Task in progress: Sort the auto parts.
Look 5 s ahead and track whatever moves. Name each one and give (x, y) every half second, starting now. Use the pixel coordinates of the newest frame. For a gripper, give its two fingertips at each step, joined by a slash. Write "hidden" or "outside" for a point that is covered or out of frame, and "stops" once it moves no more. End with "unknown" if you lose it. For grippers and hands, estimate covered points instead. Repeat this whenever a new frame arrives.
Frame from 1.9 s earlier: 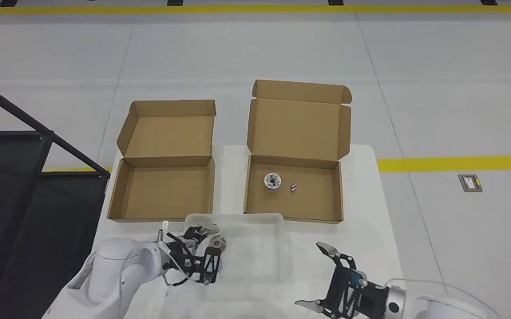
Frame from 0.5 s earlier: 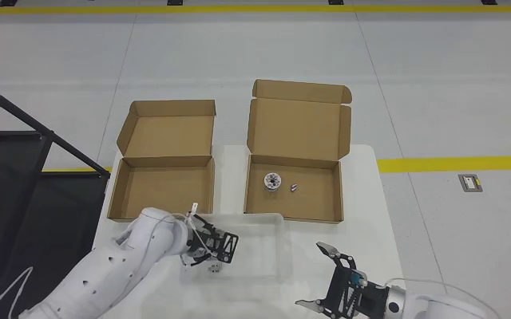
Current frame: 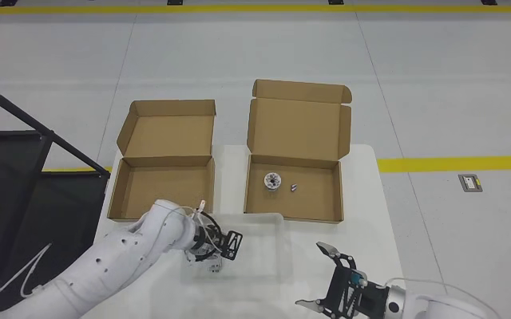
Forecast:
round metal flange: hidden (218, 244) hidden hidden hidden (196, 203) (153, 194) (142, 195) (153, 187) (160, 180) (155, 187)
robot's left gripper: (225, 234)/(213, 262) (221, 231)/(211, 254) (224, 235)/(215, 255) (221, 240)/(215, 253) (229, 237)/(225, 245) (211, 210)/(211, 219) (142, 186)/(148, 193) (141, 190)/(147, 197) (150, 184)/(155, 190) (161, 174)/(164, 180) (154, 182)/(156, 189)

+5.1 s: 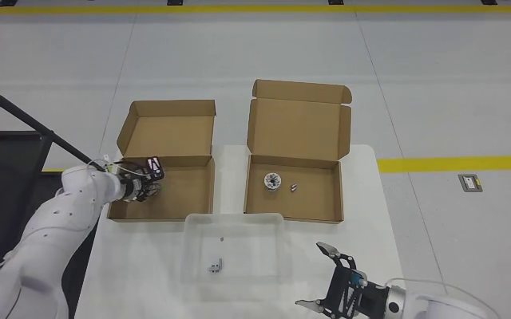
robot's left gripper: (152, 183)/(155, 190) (151, 184)/(156, 196) (150, 176)/(157, 196) (161, 173)/(165, 194) (176, 195)/(174, 228) (180, 194)/(173, 249) (212, 218)/(196, 273) (218, 219)/(203, 272) (219, 236)/(206, 280) (216, 251)/(211, 277) (215, 241)/(209, 291)

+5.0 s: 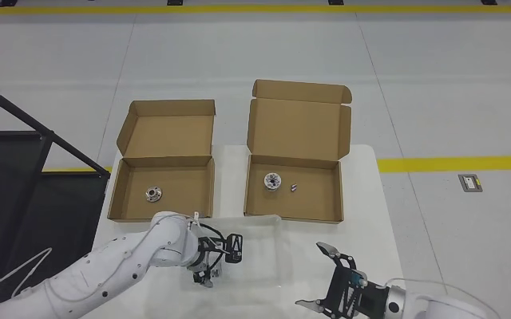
robot's left gripper: (215, 241)/(209, 291) (213, 244)/(210, 292) (215, 249)/(213, 289) (214, 252)/(214, 276) (215, 255)/(215, 270) (215, 254)/(215, 267) (209, 239)/(210, 246) (196, 247)/(197, 250) (211, 252)/(206, 275) (223, 240)/(205, 278) (221, 244)/(209, 265)

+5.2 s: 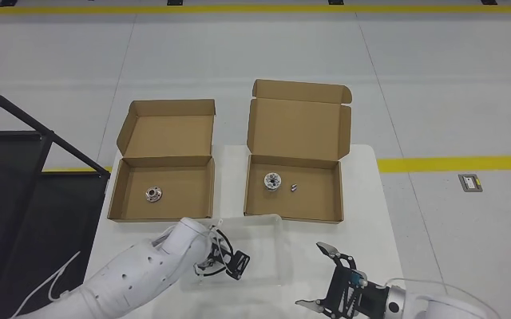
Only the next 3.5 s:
small metal bracket: hidden hidden hidden hidden hidden (164, 198) (173, 193) (180, 189)
robot's left gripper: (222, 247)/(211, 266) (220, 251)/(213, 264) (223, 247)/(222, 249) (204, 218)/(203, 221) (176, 202)/(177, 205) (170, 191)/(171, 194) (176, 184)/(177, 186) (181, 183)/(184, 186)

